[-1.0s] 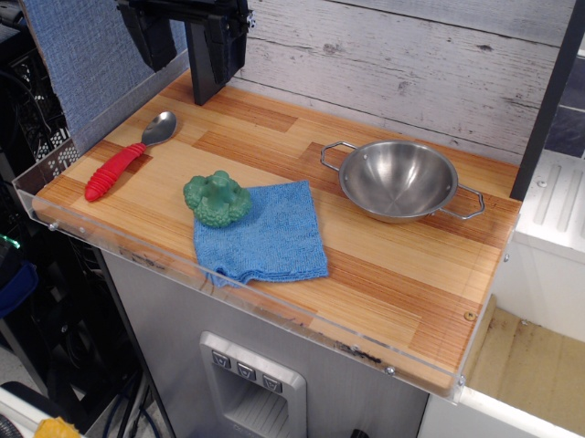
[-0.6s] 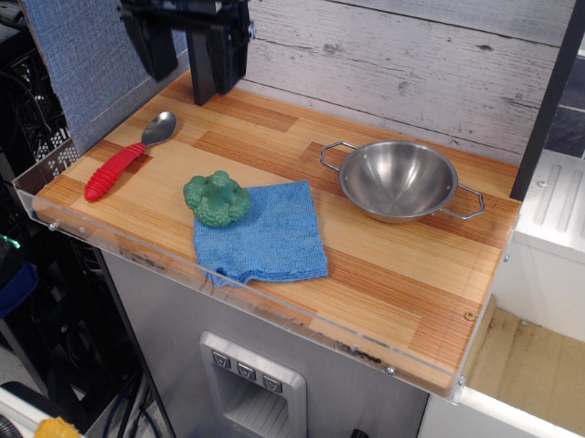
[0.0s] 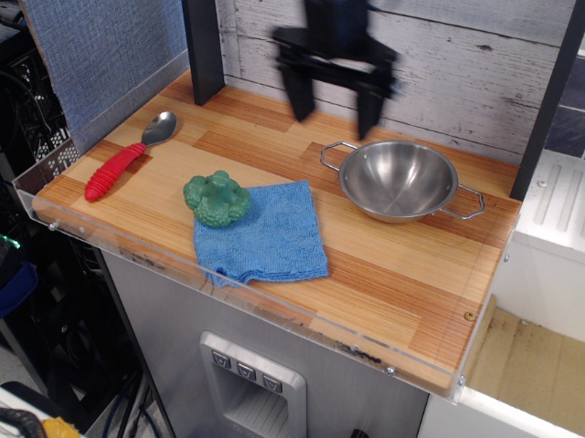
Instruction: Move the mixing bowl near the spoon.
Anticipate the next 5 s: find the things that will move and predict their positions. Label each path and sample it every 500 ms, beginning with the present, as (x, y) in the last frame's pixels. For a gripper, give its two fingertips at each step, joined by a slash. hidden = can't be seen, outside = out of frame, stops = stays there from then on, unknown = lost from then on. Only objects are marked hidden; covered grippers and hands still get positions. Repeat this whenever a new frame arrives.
steel bowl with handles: (399, 181) (399, 181) (399, 181) (395, 180) (378, 179) (355, 180) (367, 178) (368, 145) (304, 113) (253, 100) (231, 112)
black robot gripper: (303, 117)/(366, 135) (358, 168)/(410, 193) (373, 189)/(420, 217) (379, 198)/(420, 226) (381, 209)/(402, 228) (384, 203)/(395, 214) (392, 180)/(402, 190) (379, 119)/(390, 128) (316, 87)/(326, 95) (261, 74)/(271, 83) (237, 86)/(248, 94)

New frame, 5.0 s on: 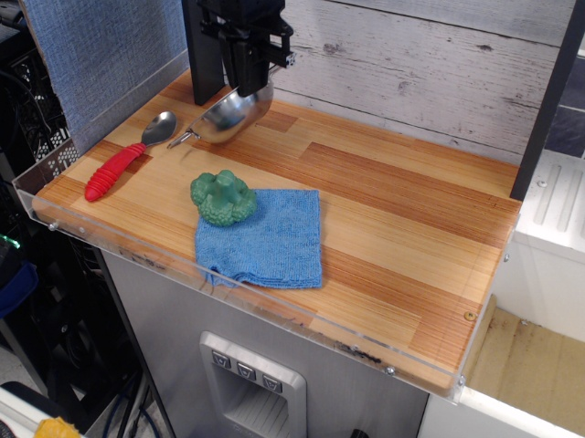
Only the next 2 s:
steel bowl with handles: (231, 112) (216, 123) (224, 130) (230, 134) (231, 134)
black robot gripper: (237, 86)/(248, 94) (228, 104)/(238, 112) (246, 137)/(260, 146) (245, 97)/(281, 114) (213, 58)/(263, 75)

